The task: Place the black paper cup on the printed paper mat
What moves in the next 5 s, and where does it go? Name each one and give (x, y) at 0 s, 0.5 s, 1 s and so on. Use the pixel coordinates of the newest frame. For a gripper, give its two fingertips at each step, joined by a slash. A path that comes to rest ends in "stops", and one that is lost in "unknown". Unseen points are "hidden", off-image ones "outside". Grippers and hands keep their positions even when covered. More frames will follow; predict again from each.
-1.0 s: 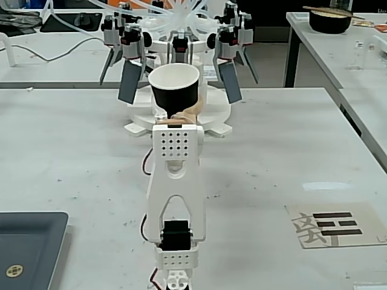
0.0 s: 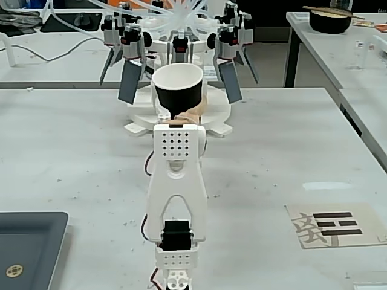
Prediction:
black paper cup: (178, 95) (178, 106) (178, 106) (179, 115) (197, 125) (228, 135) (271, 150) (309, 159) (331, 164) (341, 170) (344, 177)
gripper: (185, 104)/(183, 104) (185, 114)/(183, 114) (185, 116)/(182, 117) (185, 126)/(183, 126) (200, 134)/(198, 134) (239, 139)/(236, 138) (279, 158)/(276, 157) (313, 162)/(311, 160) (333, 168)/(331, 167) (342, 173)/(339, 172) (344, 183)/(342, 182)

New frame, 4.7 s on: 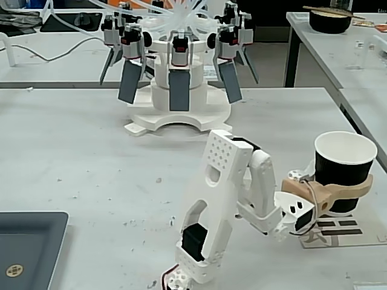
black paper cup: (343, 173) (344, 180) (344, 186) (345, 192) stops
gripper: (343, 176)/(341, 175) (345, 188)/(343, 186) (345, 192)/(339, 188) (354, 207)/(326, 185) (354, 207)/(319, 178) (339, 207)/(302, 175) (316, 177)/(283, 155) (260, 133)/(240, 128) (202, 123)/(189, 123) (173, 115)/(165, 116) (172, 105)/(164, 105)

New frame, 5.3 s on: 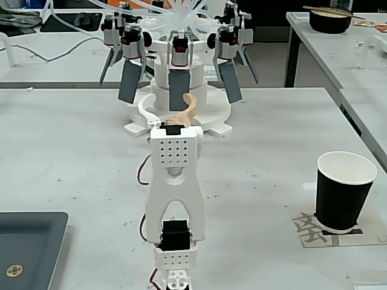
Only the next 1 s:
gripper: (175, 107)/(168, 108) (176, 107)/(168, 107) (181, 107)/(177, 107)

